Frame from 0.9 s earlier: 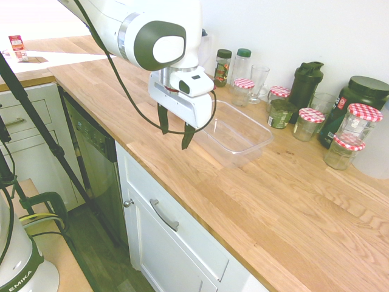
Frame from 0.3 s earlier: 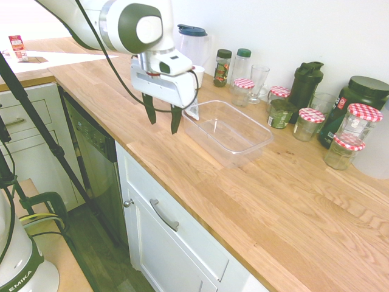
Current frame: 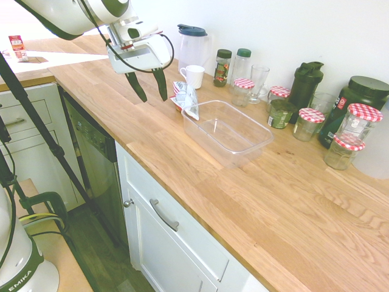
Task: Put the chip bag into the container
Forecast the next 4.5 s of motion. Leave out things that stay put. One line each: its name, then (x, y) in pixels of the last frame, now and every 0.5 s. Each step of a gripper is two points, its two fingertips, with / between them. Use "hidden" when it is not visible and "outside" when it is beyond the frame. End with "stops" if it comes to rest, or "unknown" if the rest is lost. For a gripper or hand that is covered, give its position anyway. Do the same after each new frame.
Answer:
silver and red chip bag: (185, 100) (185, 100) (185, 100) (186, 101) (186, 100) (187, 98) (194, 69) (226, 96) (235, 126) (236, 133)
gripper: (165, 100)/(146, 100) (174, 92)/(157, 97) (181, 91)/(164, 96) (184, 96)/(170, 101) (177, 103)/(173, 104) (176, 100)/(176, 100) (187, 52)/(187, 52) (232, 79)/(232, 79) (228, 113)/(228, 113) (225, 121)/(225, 121)

